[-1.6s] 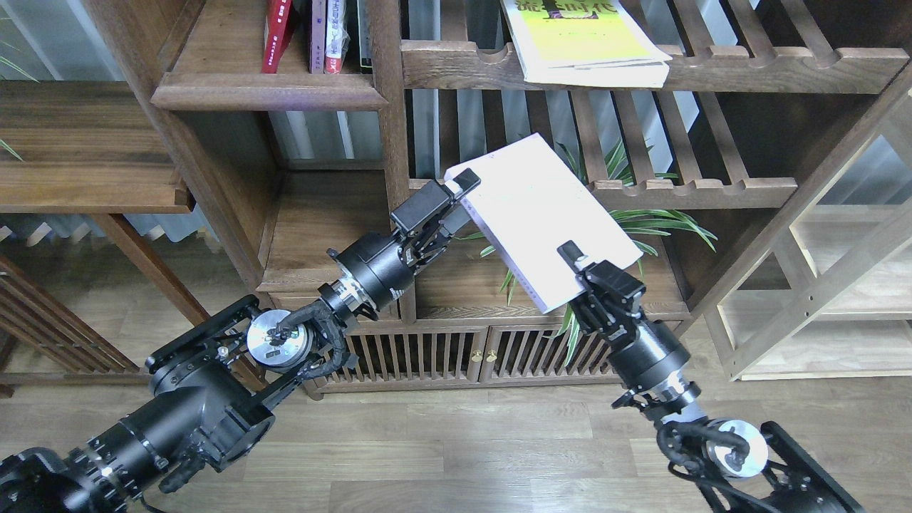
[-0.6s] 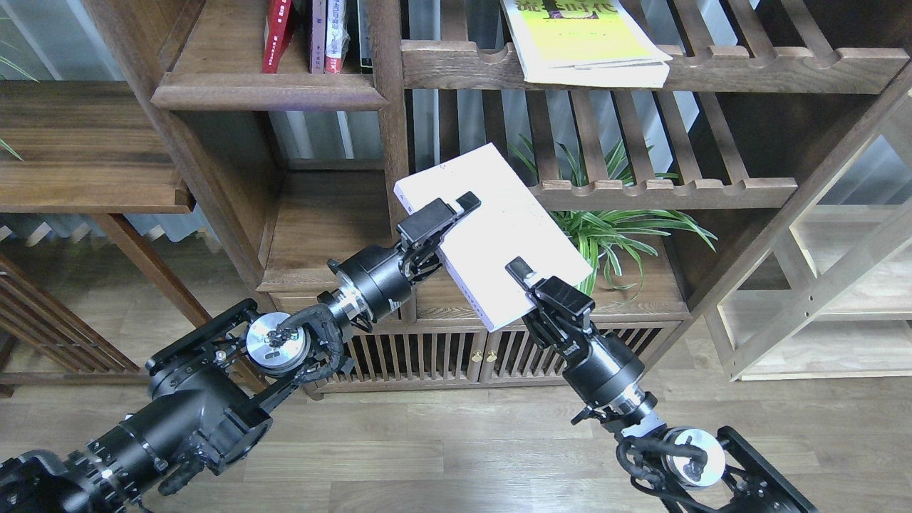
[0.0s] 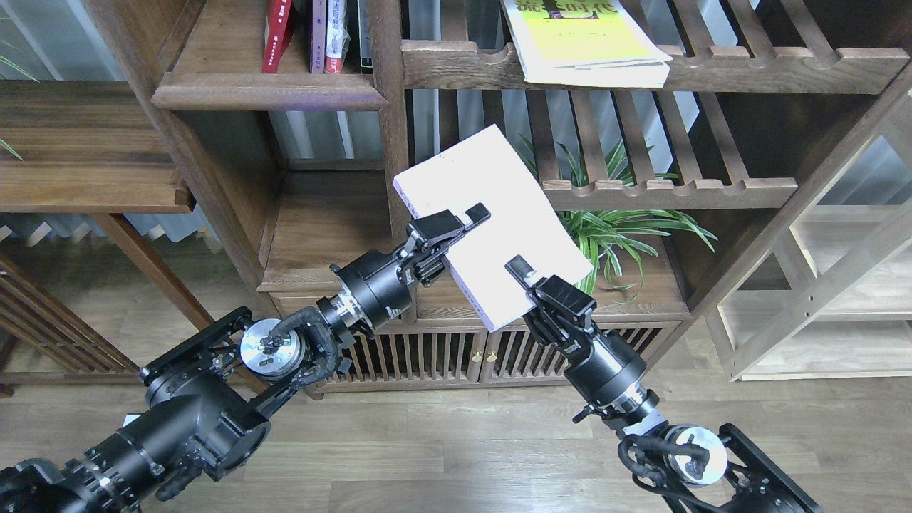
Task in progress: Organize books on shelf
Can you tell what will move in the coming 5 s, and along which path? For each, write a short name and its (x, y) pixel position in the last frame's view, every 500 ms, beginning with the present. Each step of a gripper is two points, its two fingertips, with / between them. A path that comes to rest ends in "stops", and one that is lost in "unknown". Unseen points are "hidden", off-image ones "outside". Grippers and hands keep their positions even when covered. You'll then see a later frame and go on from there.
pale lavender book: (493, 227) (496, 230) (500, 233) (453, 223) (350, 180) (220, 84) (129, 36) (88, 24) (108, 31) (154, 19) (172, 13)
robot's left gripper: (496, 216)/(498, 219) (505, 223)/(506, 226) (502, 220)/(504, 222) (475, 227)/(477, 231) (374, 183)/(375, 186) (236, 65)/(238, 70) outside outside outside outside outside
robot's right gripper: (504, 263)/(500, 267) (540, 247)/(504, 274) (570, 235)/(526, 267) (623, 234)/(576, 263) (641, 234)/(595, 263) (661, 229)/(615, 258) (657, 231)/(611, 262) (655, 233)/(609, 264) (648, 241)/(604, 271) (650, 249)/(606, 279) (666, 277)/(623, 308)

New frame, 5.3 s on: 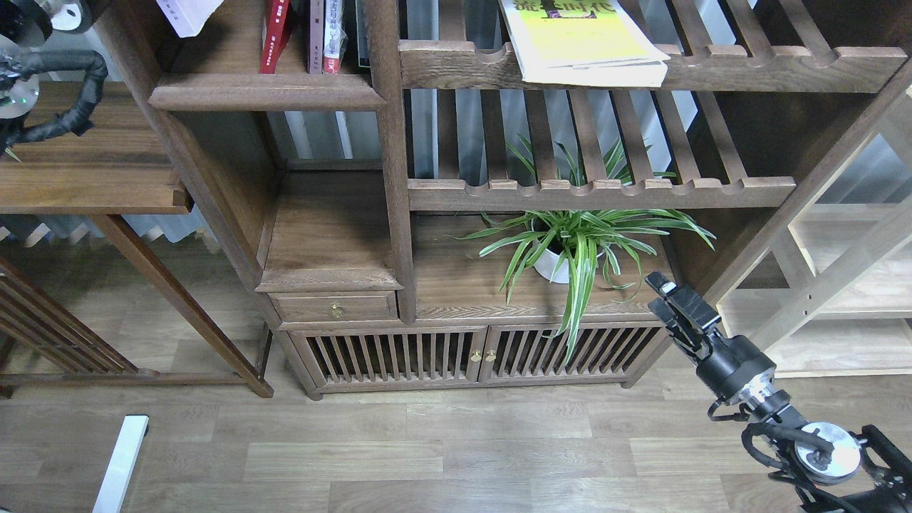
pale lavender book: (188, 10) (180, 6) (192, 5) (203, 5) (218, 16) (237, 29) (239, 30) stops
robot's right gripper: (674, 274)/(630, 304) (678, 276)/(633, 305) (689, 291)/(643, 317) (696, 295)/(651, 322) (700, 294)/(655, 321) (701, 295)/(655, 322) (699, 296)/(654, 323) (704, 297)/(659, 324) (716, 262)/(664, 290) (749, 208)/(689, 234) (750, 156)/(684, 184)

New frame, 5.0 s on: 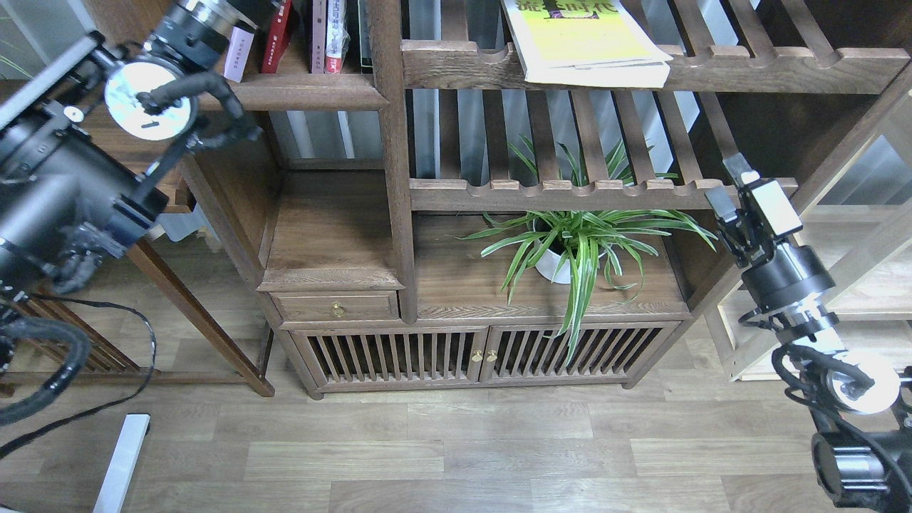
yellow-green book: (581, 34) (581, 34) (581, 34) (581, 34) (581, 34) (579, 34) (577, 33) (581, 34) (588, 37) (601, 43) (592, 56)
robot's left gripper: outside outside (353, 21)/(412, 102) (373, 96)/(428, 169) (378, 106)/(432, 178) (375, 99)/(430, 171) (371, 96)/(427, 167) (373, 93)/(428, 165) (372, 94)/(428, 166) (359, 90)/(417, 157) (370, 76)/(431, 140)
robot's right gripper: (750, 155)/(683, 183) (713, 144)/(648, 171) (636, 88)/(576, 125) (610, 75)/(555, 112) (600, 68)/(548, 102) (615, 53)/(563, 83) (611, 52)/(577, 68) (608, 48)/(606, 49) (610, 54)/(609, 55) (624, 39)/(622, 41) (627, 85)/(626, 86)

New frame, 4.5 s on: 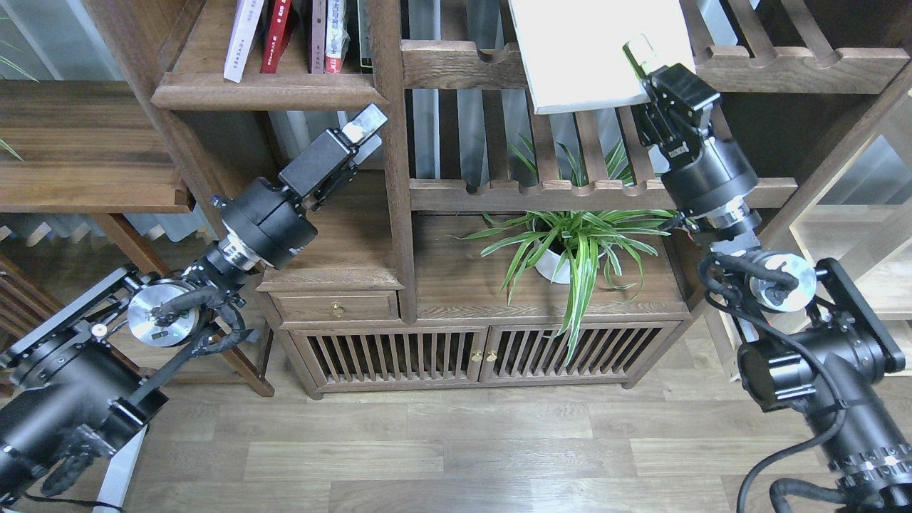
yellow-green book: (601, 43) (592, 56) (583, 70) (551, 80) (538, 82) (526, 81) (513, 80) stops
robot's left gripper: (359, 90)/(417, 157) (370, 75)/(431, 139) (362, 23)/(431, 85) (403, 26)/(468, 87) (416, 50)/(473, 114) (429, 40)/(485, 96) (458, 47)/(506, 105) (469, 48)/(507, 95) (485, 43)/(510, 75) (497, 52)/(503, 60) (498, 58)/(500, 60)
robot's right gripper: (624, 41)/(622, 42) (627, 86)/(626, 87) (618, 104)/(617, 105) (572, 115)/(571, 116) (566, 112)/(565, 113) (557, 107)/(556, 108) (541, 105)/(539, 106) stops

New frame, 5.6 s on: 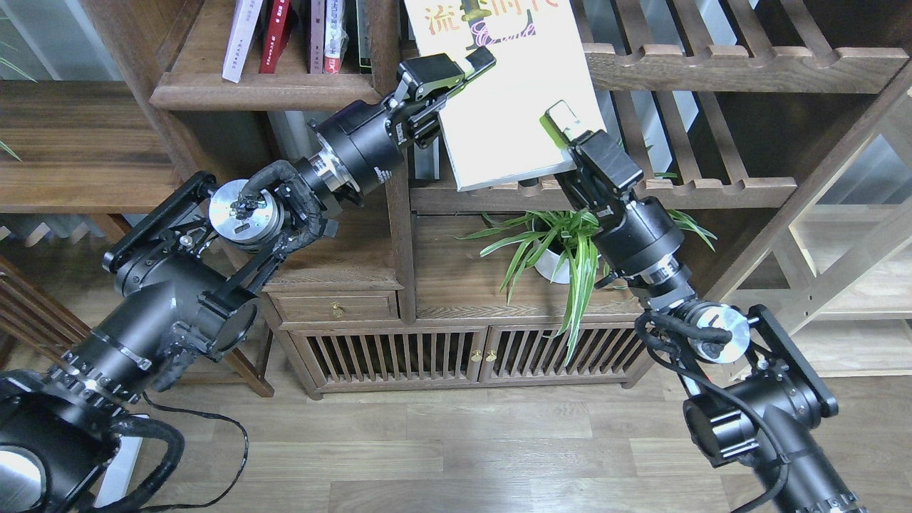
yellow-green book: (506, 86) (503, 92) (446, 91) (351, 66) (144, 32) (69, 35) (84, 45) (111, 26) (125, 10) (146, 7) (159, 2)
robot's left gripper: (499, 61)/(501, 64) (508, 64)/(510, 68) (434, 74)/(435, 78) (340, 1)/(340, 3) outside outside outside outside outside outside outside
robot's right gripper: (562, 99)/(523, 126) (640, 101)/(585, 129) (666, 131)/(611, 156) (655, 153)/(602, 178) (633, 168)/(583, 197) (614, 179)/(567, 210) stops

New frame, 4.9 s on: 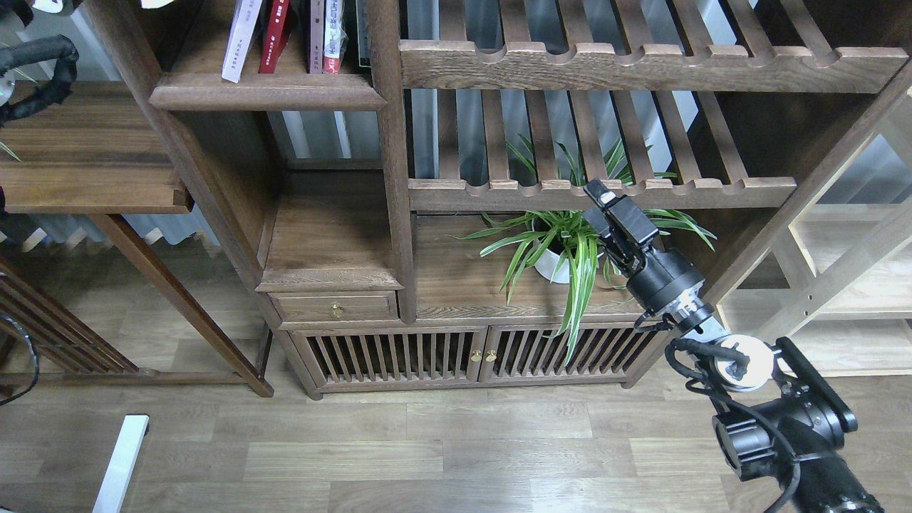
yellow-green book: (157, 1) (170, 3) (182, 0) (188, 10) (195, 19) (196, 24) stops
robot's right gripper: (613, 180)/(565, 212) (612, 188)/(564, 219) (616, 200)/(569, 230) (626, 197)/(578, 228) (626, 197)/(578, 228) (625, 197)/(578, 228) (630, 197)/(582, 228) (630, 194)/(582, 226) (615, 165)/(565, 207) (569, 158)/(524, 205) (521, 155)/(480, 207)

